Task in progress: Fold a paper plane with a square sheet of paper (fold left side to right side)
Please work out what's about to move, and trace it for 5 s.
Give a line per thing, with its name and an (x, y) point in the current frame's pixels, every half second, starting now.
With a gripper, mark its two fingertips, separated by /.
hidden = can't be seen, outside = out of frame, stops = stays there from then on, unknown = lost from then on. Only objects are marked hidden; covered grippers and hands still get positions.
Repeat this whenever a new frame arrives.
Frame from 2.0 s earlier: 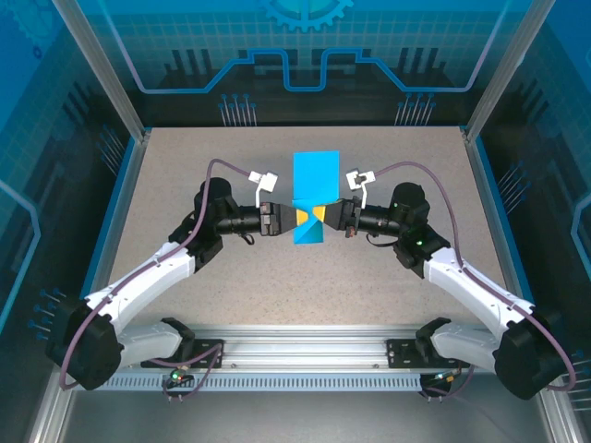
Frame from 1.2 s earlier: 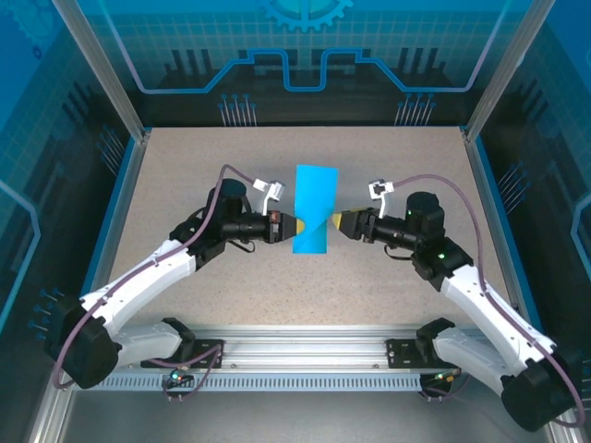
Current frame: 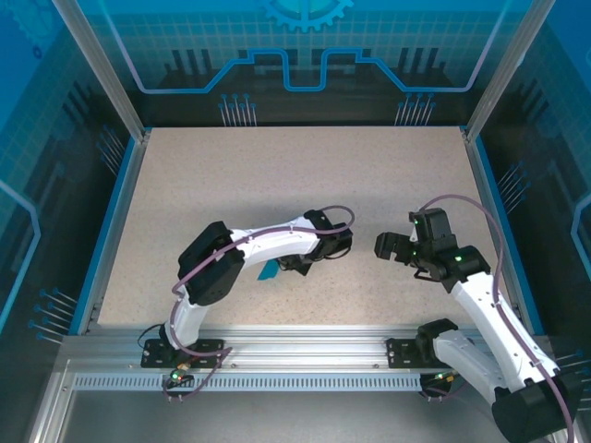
blue sheet of paper: (283, 253) (290, 250) (295, 249) (295, 249) (295, 249) (297, 249) (302, 249) (305, 250) (305, 251) (306, 252) (296, 255)
robot's left gripper: (279, 259)/(279, 259) (295, 260)/(297, 261) (302, 253)/(317, 258) (260, 242)/(278, 237) (266, 254)/(283, 246) (274, 260)/(287, 253) (286, 259)/(288, 258) (290, 259)/(291, 259) (291, 259)/(291, 258) (290, 261)/(291, 260) (274, 251)/(283, 246)
robot's right gripper: (382, 244)/(415, 251) (376, 248)/(407, 255) (366, 250)/(396, 256) (318, 242)/(345, 244) (300, 232)/(324, 233) (301, 237)/(324, 237) (307, 250)/(330, 245) (291, 284)/(310, 262) (285, 285)/(300, 263) (294, 276)/(296, 272) (296, 279)/(296, 279)

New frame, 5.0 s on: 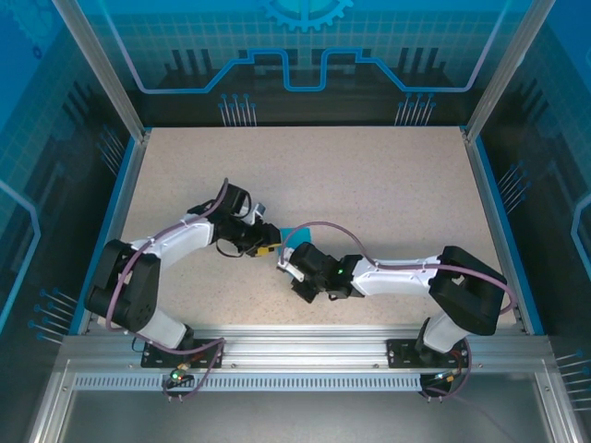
robot's left gripper: (273, 250)/(282, 244) (294, 241)/(297, 240) (300, 255)/(302, 254) (304, 253)/(305, 253) (305, 253)/(305, 253) (305, 253)/(305, 253) (305, 253)/(305, 253) (305, 253)/(305, 253) (305, 253)/(305, 253) (304, 253)/(306, 253) (296, 238)/(302, 237)
robot's right gripper: (297, 279)/(297, 279) (297, 284)/(297, 284) (298, 283)/(298, 283) (303, 276)/(303, 276) (303, 276)/(303, 276) (306, 273)/(306, 273) stops

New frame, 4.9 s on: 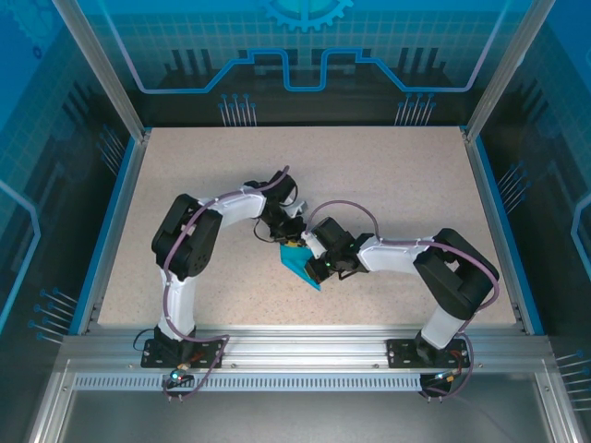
robot's left gripper: (300, 246)/(307, 245) (284, 239)/(287, 239) (295, 257)/(296, 256) (294, 265)/(296, 265) stops
robot's right gripper: (310, 271)/(310, 271) (309, 271)/(309, 271) (309, 271)/(309, 271) (309, 271)/(309, 271) (309, 271)/(309, 271) (307, 271)/(313, 268) (318, 266)/(320, 266) (306, 278)/(306, 278) (306, 279)/(306, 279) (308, 282)/(308, 282) (315, 289)/(315, 289)

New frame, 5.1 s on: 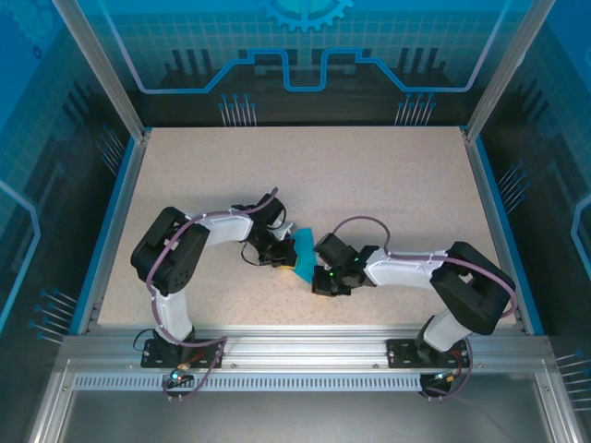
robot's left gripper: (293, 268)/(294, 268) (293, 268)/(294, 268) (293, 268)/(294, 268) (292, 266)/(295, 266) (302, 277)/(302, 277) (304, 282)/(305, 283) (305, 281)/(305, 281) (305, 279)/(306, 279) (302, 279)/(303, 279) (309, 276)/(310, 276) (308, 278)/(308, 278)

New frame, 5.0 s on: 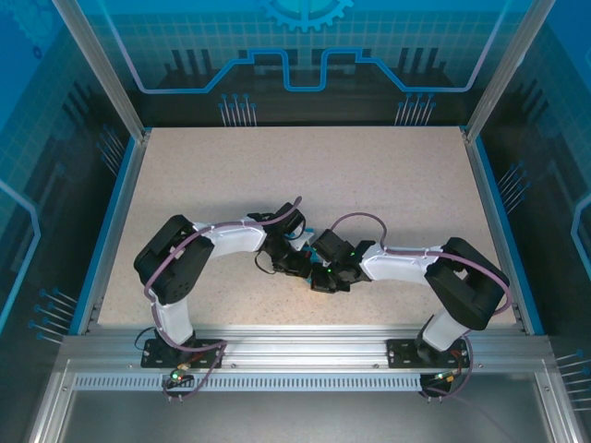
robot's left gripper: (308, 278)/(308, 278) (305, 278)/(306, 278) (303, 275)/(303, 275) (293, 267)/(293, 267) (282, 258)/(282, 258) (269, 245)/(272, 245) (257, 249)/(271, 244) (265, 258)/(278, 250) (271, 265)/(285, 257) (287, 260)/(295, 256) (291, 252)/(297, 249)
robot's right gripper: (317, 288)/(317, 288) (317, 288)/(317, 288) (316, 288)/(316, 288) (315, 288)/(315, 288) (314, 288)/(314, 288) (314, 287)/(314, 287) (311, 267)/(323, 265) (308, 267)/(318, 264) (312, 261)/(314, 260) (314, 262)/(318, 261) (311, 263)/(326, 256)

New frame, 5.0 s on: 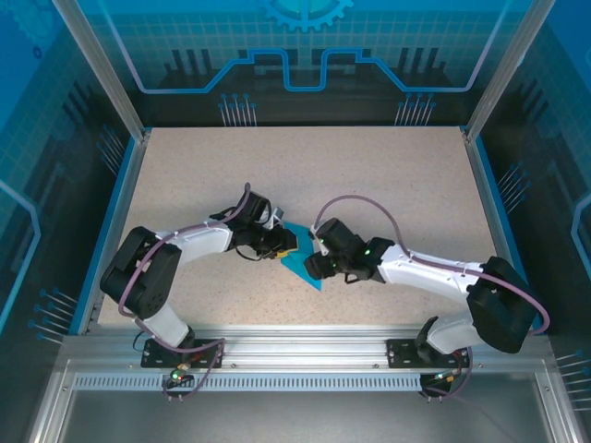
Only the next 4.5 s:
robot's left gripper: (292, 252)/(297, 249) (294, 247)/(297, 246) (293, 247)/(297, 245) (280, 241)/(291, 235) (269, 248)/(278, 242) (283, 260)/(294, 255) (292, 260)/(304, 254) stops
robot's right gripper: (311, 264)/(325, 256) (307, 279)/(322, 269) (306, 274)/(314, 269) (309, 275)/(311, 274) (311, 278)/(312, 278) (311, 278)/(312, 277) (310, 277)/(311, 276) (309, 279)/(310, 278) (307, 278)/(311, 277) (312, 266)/(319, 265)

